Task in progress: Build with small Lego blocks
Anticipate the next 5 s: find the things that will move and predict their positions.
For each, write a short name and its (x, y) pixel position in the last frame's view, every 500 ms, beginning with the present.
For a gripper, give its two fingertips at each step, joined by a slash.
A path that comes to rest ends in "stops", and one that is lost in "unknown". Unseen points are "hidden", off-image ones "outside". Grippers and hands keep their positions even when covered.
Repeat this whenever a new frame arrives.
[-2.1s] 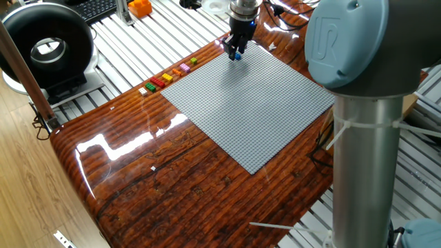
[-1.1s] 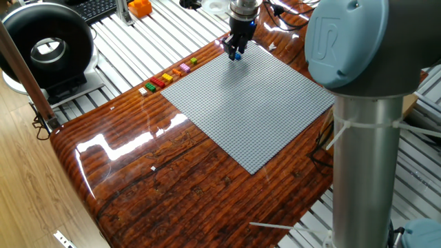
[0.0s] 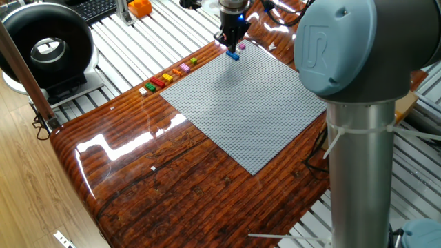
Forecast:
gripper: (228, 53)/(234, 50) (218, 52)/(223, 49) (205, 53)/(213, 49) (196, 54)/(204, 50) (189, 55)/(197, 51) (187, 57)/(194, 53) (186, 59)/(193, 55) (187, 60)/(194, 56) stops

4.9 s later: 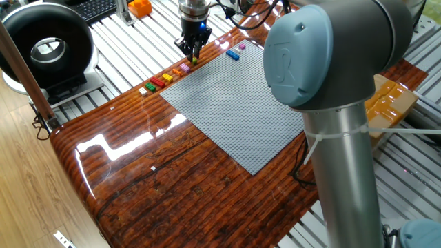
lime green Lego brick: (194, 61) (194, 61) (194, 61) (194, 61) (195, 61) (196, 59) (198, 54) (209, 54) (219, 53) (229, 53) (230, 57)
gripper: (189, 60)/(196, 57) (190, 61)/(197, 57) (190, 62)/(197, 58) (191, 62)/(197, 59) (193, 62)/(194, 61) (194, 60)/(195, 60) (201, 52)/(201, 52) (215, 45)/(215, 45) (228, 51)/(228, 51) (230, 56)/(230, 56) (230, 58)/(230, 58)

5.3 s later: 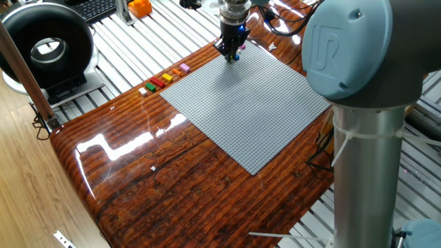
gripper: (230, 59)/(230, 59) (228, 60)/(228, 60) (226, 61)/(226, 61) (226, 61)/(226, 60) (225, 60)/(225, 60) (223, 59)/(224, 59) (223, 59)/(223, 59) (220, 58)/(220, 58) stops

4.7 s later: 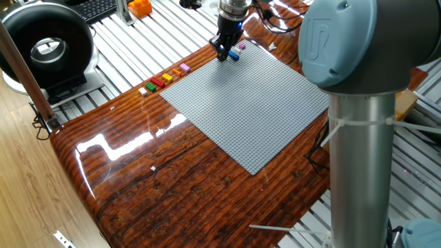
lime green Lego brick: (223, 59) (223, 59) (223, 59) (223, 59) (227, 50) (229, 54) (230, 58) stops
gripper: (219, 56)/(219, 56) (221, 54)/(221, 54) (225, 55)/(225, 55) (226, 52)/(226, 52) (227, 51)/(227, 51) (229, 56)/(229, 56) (229, 59)/(230, 59) stops

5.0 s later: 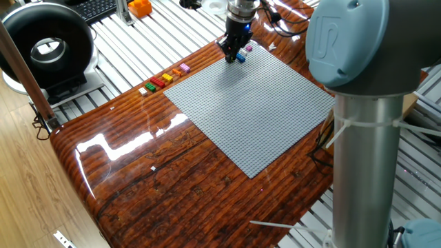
gripper: (228, 60)/(229, 60) (229, 60)/(231, 59) (233, 59)/(233, 59) (232, 60)/(238, 57) (231, 61)/(240, 56) (232, 61)/(241, 55) (235, 58)/(242, 54) (239, 54)/(240, 54) (238, 53)/(238, 53) stops

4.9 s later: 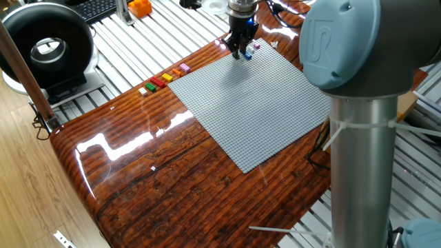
gripper: (234, 54)/(235, 54) (236, 53)/(236, 53) (234, 52)/(235, 52) (229, 51)/(229, 51) (232, 54)/(232, 54) (242, 49)/(242, 49) (247, 48)/(247, 48) (247, 50)/(247, 50) (245, 51)/(245, 51) stops

